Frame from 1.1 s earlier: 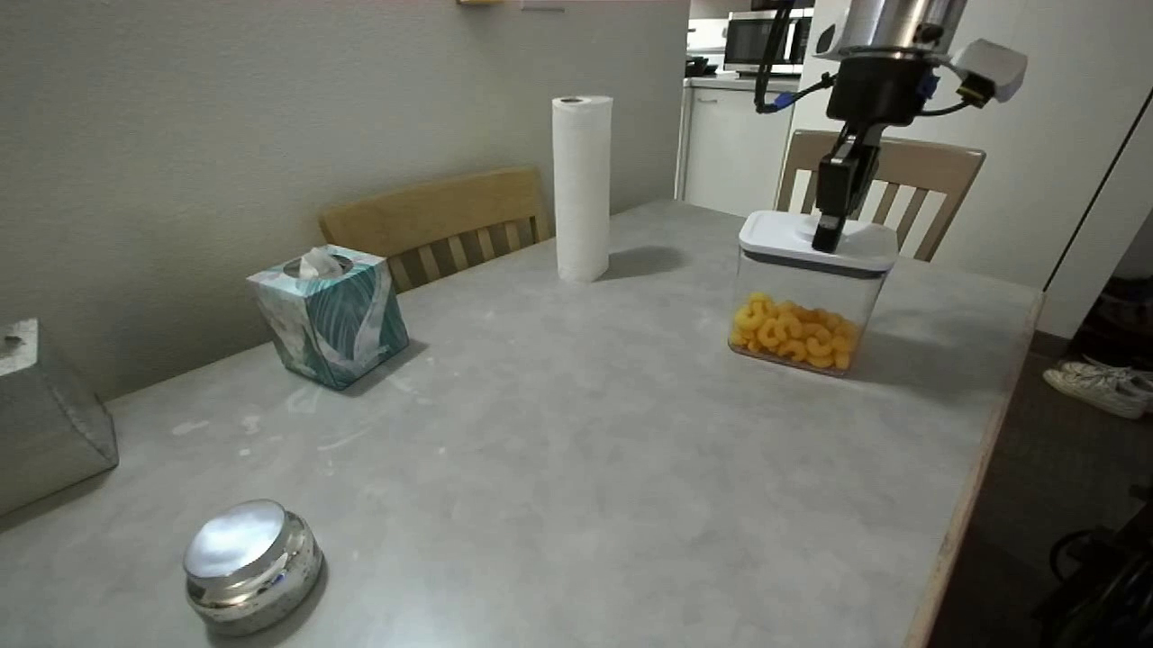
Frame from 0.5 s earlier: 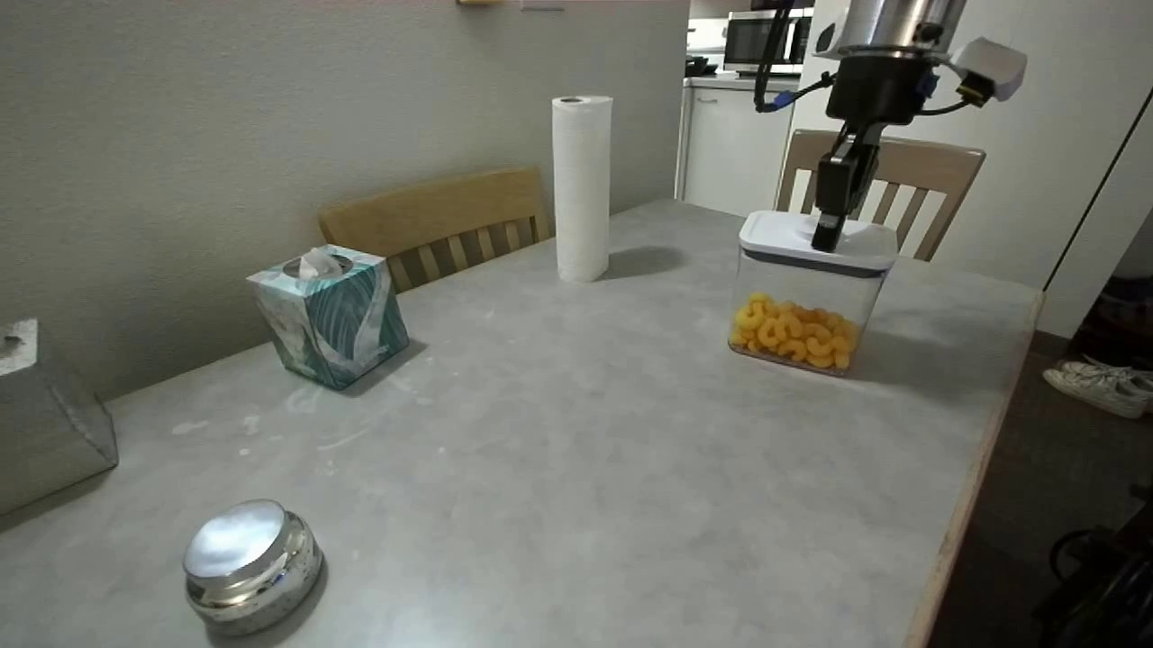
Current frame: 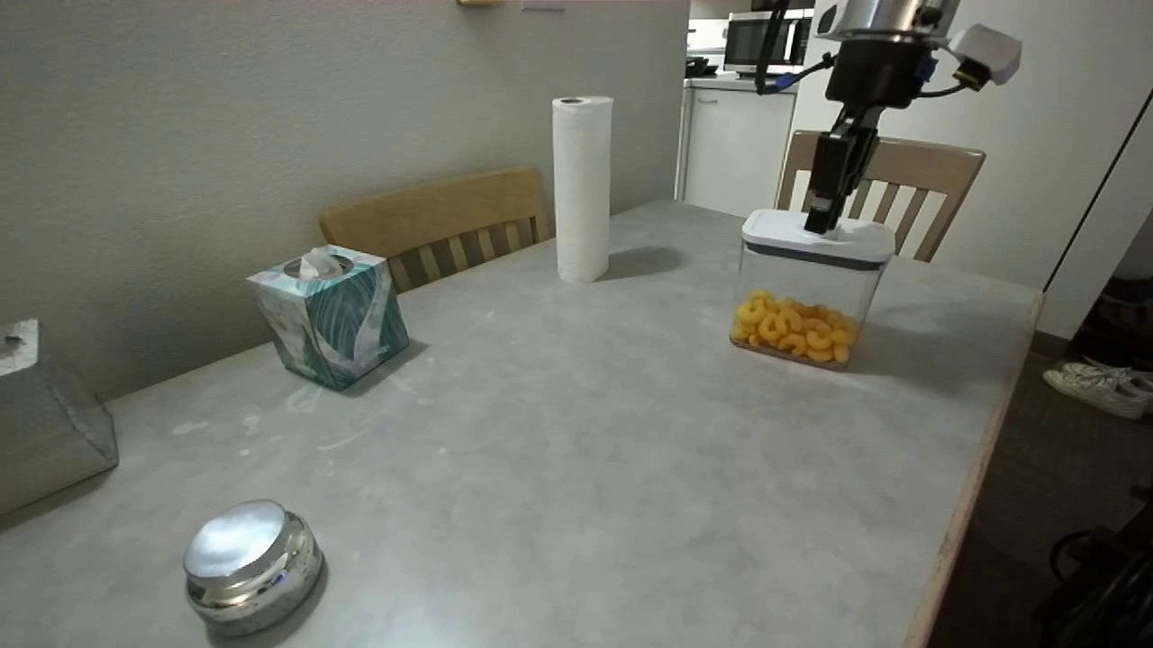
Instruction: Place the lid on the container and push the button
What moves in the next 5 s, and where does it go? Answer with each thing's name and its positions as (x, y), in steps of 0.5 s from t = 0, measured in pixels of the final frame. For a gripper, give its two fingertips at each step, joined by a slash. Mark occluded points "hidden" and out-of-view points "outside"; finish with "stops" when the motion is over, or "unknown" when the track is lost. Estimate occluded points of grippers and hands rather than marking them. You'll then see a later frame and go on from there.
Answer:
clear snack container with white lid: (807, 288) (807, 288) (807, 288) (807, 288) (807, 288) (807, 288) (806, 289) (795, 294) (785, 295) (793, 290) (793, 290)
gripper: (823, 226)/(815, 230) (827, 216)/(814, 223) (863, 176)/(847, 190) (873, 132)/(867, 137) (866, 147)/(866, 147) (843, 183)/(843, 183) (829, 207)/(829, 207) (809, 239)/(809, 239) (798, 241)/(798, 241) (838, 155)/(833, 160) (850, 81)/(833, 96)

